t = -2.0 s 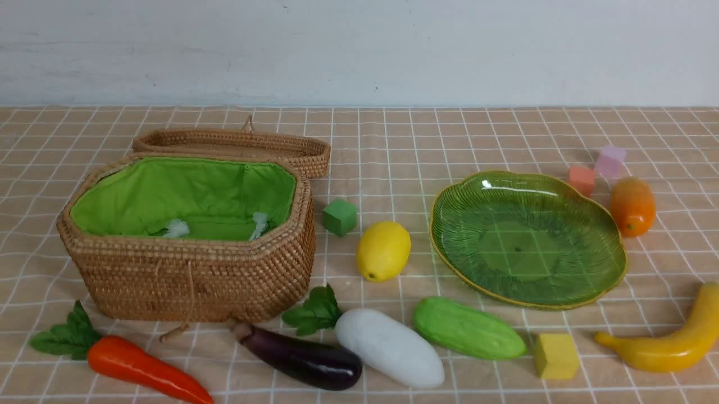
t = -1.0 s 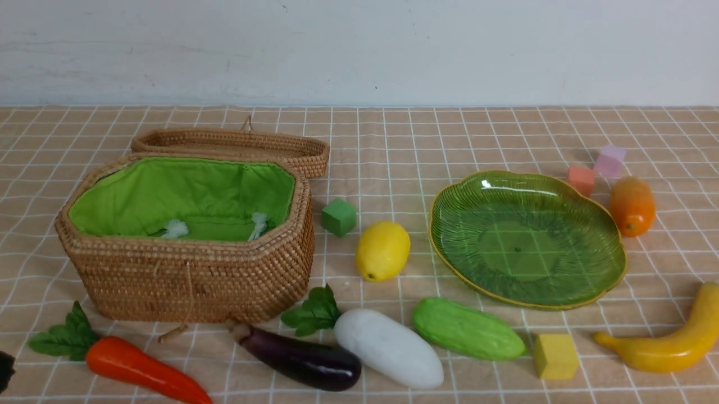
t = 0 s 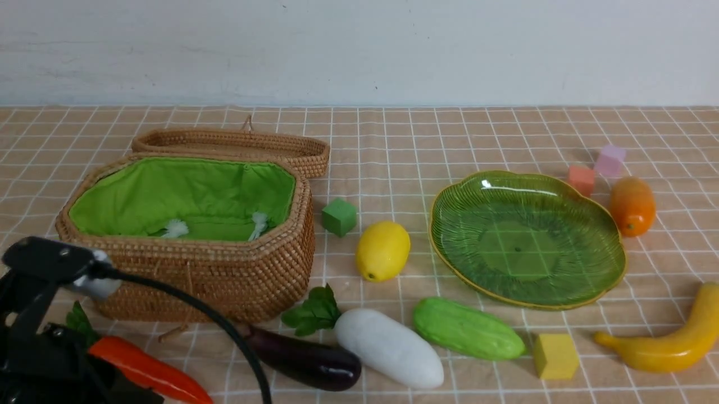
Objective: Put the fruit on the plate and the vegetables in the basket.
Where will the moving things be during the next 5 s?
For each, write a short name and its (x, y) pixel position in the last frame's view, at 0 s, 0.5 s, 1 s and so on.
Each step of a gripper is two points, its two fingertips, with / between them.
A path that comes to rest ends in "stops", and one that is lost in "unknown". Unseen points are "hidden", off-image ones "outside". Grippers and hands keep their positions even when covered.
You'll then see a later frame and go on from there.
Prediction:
orange carrot with leaves: (128, 360) (128, 360) (128, 360) (106, 385) (89, 391) (108, 288) (177, 187) (202, 232) hidden hidden hidden
purple eggplant: (299, 357) (299, 357) (299, 357) (299, 357) (299, 357) (299, 357) (299, 357) (299, 357) (299, 357) (266, 313) (233, 269)
robot's left gripper: outside (154, 365)/(158, 392) (158, 370)/outside (148, 378)/(140, 403) (140, 390)/outside (129, 235)/(134, 264) (215, 156)/(222, 190) (274, 236)/(284, 269) (335, 336)/(327, 396) (326, 366)/outside (298, 200)/(300, 245)

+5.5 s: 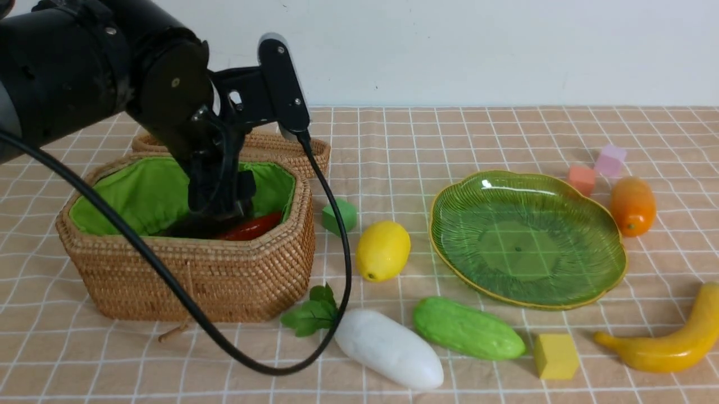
white radish with leaves: (372, 340) (367, 326) (362, 312) (327, 281) (193, 196) (190, 207) stops
green cucumber: (469, 329) (469, 329) (469, 329) (469, 329) (469, 329) (469, 329) (469, 329) (469, 329) (469, 336) (328, 175) (233, 203)
robot's left gripper: (219, 132)/(235, 193) (385, 286)/(386, 328) (397, 337)/(386, 394) (376, 252)/(371, 307) (212, 132)/(230, 192) (228, 144)/(228, 144) (74, 387)/(74, 387) (48, 382)/(48, 382) (49, 382)/(49, 382) outside outside
robot's right gripper: outside outside outside outside outside (680, 331)/(694, 324) (481, 321)/(490, 308) (427, 325)/(446, 284) (438, 359)/(450, 324) (309, 214)/(332, 183) (164, 162)/(195, 120)

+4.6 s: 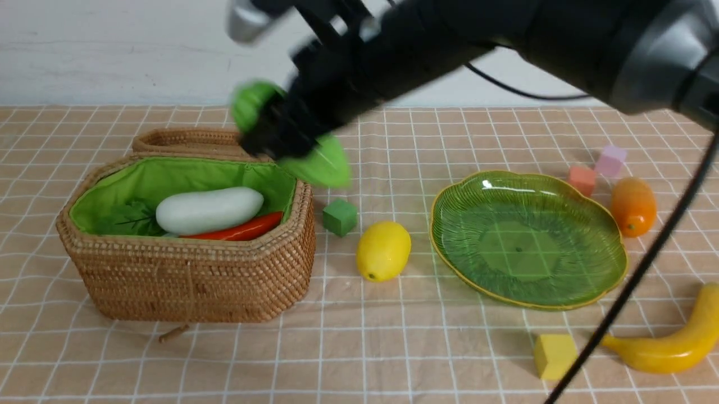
green cucumber: (292, 135) (218, 220) (220, 232) stops
yellow lemon: (383, 251) (383, 251) (383, 251) (380, 249) (380, 256) (450, 240) (507, 229) (506, 237) (503, 242) stops
yellow banana: (672, 340) (672, 340) (672, 340) (672, 340) (672, 340) (672, 340) (672, 340) (673, 337) (679, 338) (643, 310) (591, 272)
robot's left gripper: outside outside outside outside outside outside (38, 301)/(40, 302) (47, 302)/(49, 303) stops
robot's right gripper: (250, 150)/(277, 118) (161, 169)/(197, 122) (399, 163)/(420, 156) (350, 232)/(403, 234) (350, 253)/(393, 253) (422, 178)/(471, 171) (477, 228)/(528, 230) (597, 221)/(640, 218) (675, 323)/(712, 342) (674, 338)/(707, 351) (583, 211)/(610, 216)

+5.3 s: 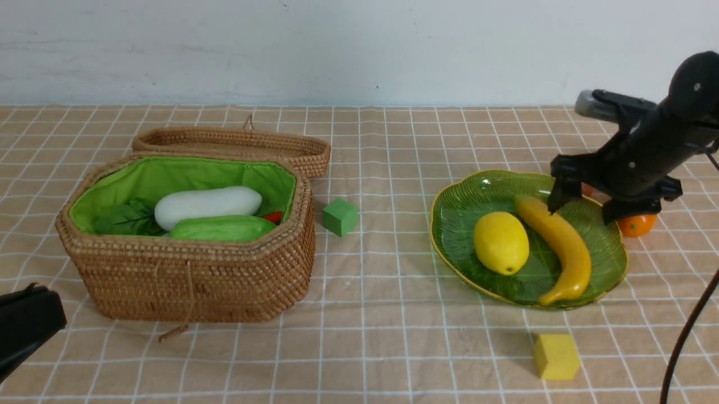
yellow lemon: (501, 242) (501, 242) (501, 242) (501, 242) (496, 242) (485, 242) (475, 241) stops
orange mango: (633, 206) (633, 206) (651, 192) (611, 201) (552, 223) (540, 233) (530, 241) stops
robot's left gripper: (49, 305)/(52, 307) (49, 305)/(52, 307) (49, 306)/(52, 308) (48, 305)/(51, 307) (37, 295)/(40, 296) outside (57, 400)/(57, 400) outside outside outside (31, 395)/(31, 395)
robot's right gripper: (550, 207)/(600, 216) (625, 171)/(675, 184) (609, 212)/(648, 221) (548, 198)/(589, 204) (533, 197)/(583, 203) (707, 255)/(708, 255) outside outside outside stops

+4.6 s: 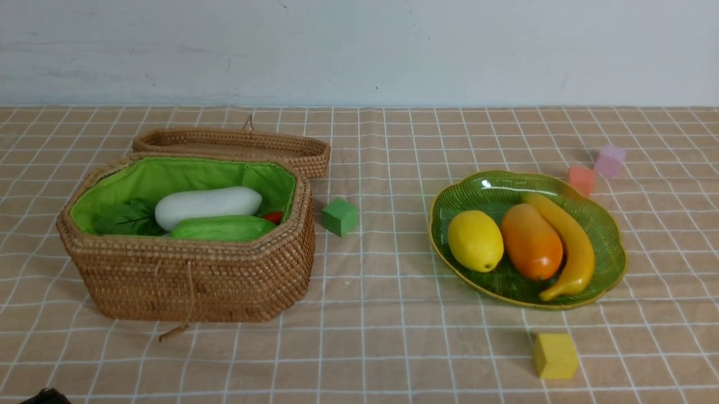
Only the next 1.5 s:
robot's left gripper: outside (20, 391)/(20, 391) outside outside

